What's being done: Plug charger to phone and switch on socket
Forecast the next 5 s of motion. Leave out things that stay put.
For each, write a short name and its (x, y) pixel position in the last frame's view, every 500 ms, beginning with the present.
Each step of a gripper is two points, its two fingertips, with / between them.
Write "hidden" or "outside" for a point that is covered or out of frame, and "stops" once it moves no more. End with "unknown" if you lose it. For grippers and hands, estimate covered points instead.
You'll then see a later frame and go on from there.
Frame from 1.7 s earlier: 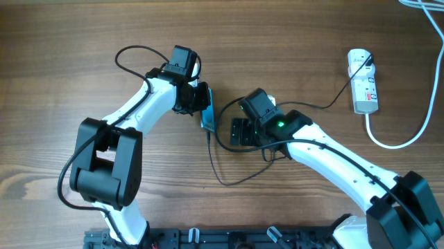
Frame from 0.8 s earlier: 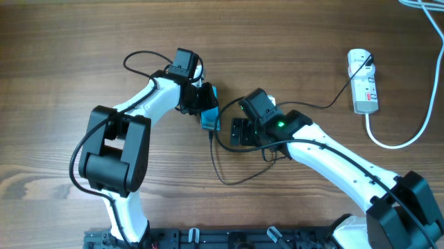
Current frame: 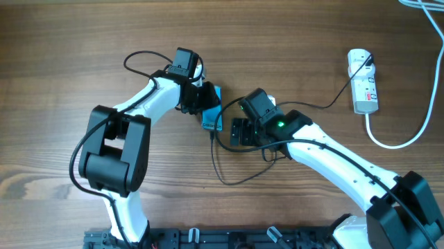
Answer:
smartphone with turquoise screen: (212, 109) (216, 109) (220, 109) stops
robot's left gripper: (208, 106)/(220, 103) (207, 106)/(221, 101) (179, 106)/(191, 98) (111, 124)/(124, 97) stops
robot's right gripper: (234, 132)/(266, 135) (234, 132)/(266, 135) (234, 132)/(266, 135) (234, 132)/(267, 135) (229, 129)/(261, 132) (299, 70)/(332, 87) (361, 46)/(386, 74) (393, 71)/(413, 100) (375, 88)/(395, 115) (372, 87)/(390, 113) (371, 83)/(388, 110)

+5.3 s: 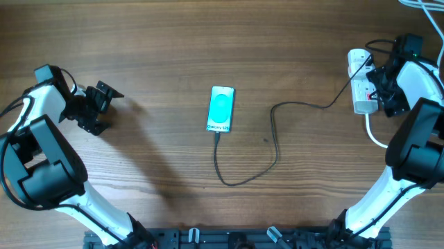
robot's right gripper: (378, 84)/(392, 111) (376, 80)/(390, 108) (375, 79)/(388, 107) (373, 80)/(391, 105) (372, 81)/(392, 106) (364, 82)/(384, 106) (361, 84)/(390, 100) (364, 82)/(394, 95) (380, 72)/(410, 86) (381, 71)/(411, 85) (382, 65)/(412, 79)

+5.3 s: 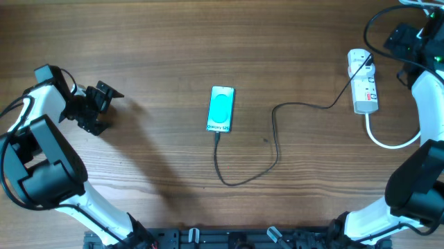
robot's right gripper: (401, 33)/(435, 50) (381, 65)/(413, 81) (373, 72)/(405, 86) (360, 94)/(391, 108) (360, 95)/(390, 109) (362, 88)/(394, 102) (358, 89)/(390, 103) (356, 93)/(387, 106) (348, 105)/(380, 118) (327, 108)/(359, 117) (324, 130)/(355, 139)

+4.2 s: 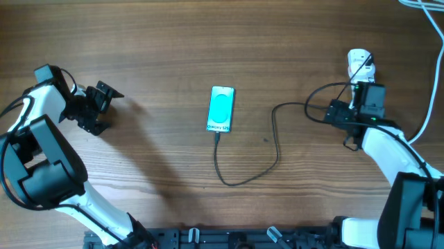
robot's right gripper: (334, 110)/(366, 120) (324, 121)/(356, 129) (324, 132)/(355, 142) (325, 141)/(356, 151) (327, 141)/(359, 151) (345, 125)/(379, 138) (358, 122)/(394, 136) (358, 122)/(394, 136) (344, 123)/(381, 131) (329, 127)/(370, 125) (328, 127)/(369, 125)

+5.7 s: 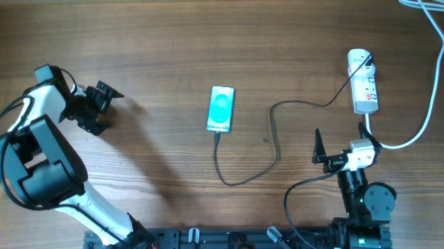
robot's left gripper: (111, 124)/(124, 97) (111, 124)/(124, 97) (111, 124)/(124, 97) (111, 124)/(124, 97) (111, 124)/(124, 97) (102, 119)/(116, 91) (122, 151)/(136, 125) (135, 172)/(149, 146) (140, 176)/(160, 154) (134, 155)/(157, 142) (136, 156)/(162, 146)
robot's right gripper: (318, 129)/(358, 123) (318, 129)/(358, 123) (329, 127)/(370, 125) stops

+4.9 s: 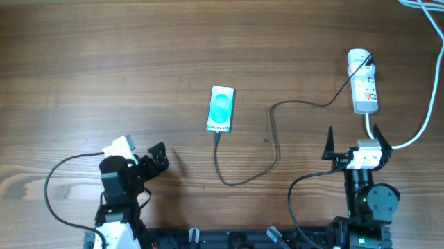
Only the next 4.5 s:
robot's left gripper: (136, 156)/(162, 145) (134, 151)/(162, 143) (129, 138)/(162, 137) (118, 131)/(155, 132) stops

